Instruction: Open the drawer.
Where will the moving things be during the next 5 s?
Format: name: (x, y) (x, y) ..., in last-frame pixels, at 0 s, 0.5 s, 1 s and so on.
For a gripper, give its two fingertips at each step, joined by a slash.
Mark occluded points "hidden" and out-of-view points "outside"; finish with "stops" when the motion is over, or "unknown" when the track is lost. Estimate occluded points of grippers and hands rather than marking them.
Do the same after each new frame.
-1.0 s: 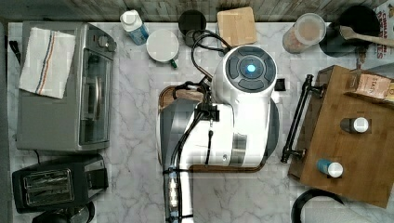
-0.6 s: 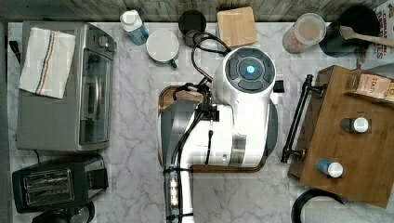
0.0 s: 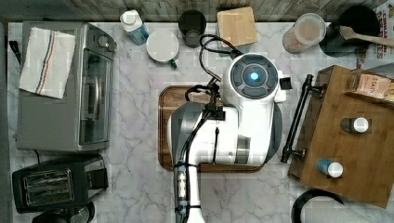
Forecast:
gripper: (247, 110)/(221, 91) (271, 105)/(245, 91) (303, 106)/(278, 92) (324, 110)/(300, 95) (316, 107)/(290, 93) (309, 104)/(282, 92) (310, 105)/(285, 92) (306, 115)/(282, 101) (310, 119)/(287, 104) (305, 121)/(284, 106) (301, 120)/(280, 106)

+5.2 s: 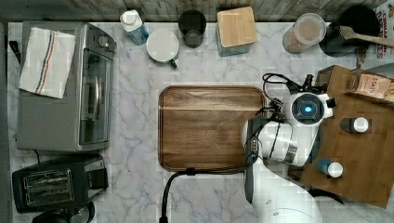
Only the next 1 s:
gripper: (301, 119)/(279, 106) (299, 116)/(275, 107) (294, 116)/(271, 107)

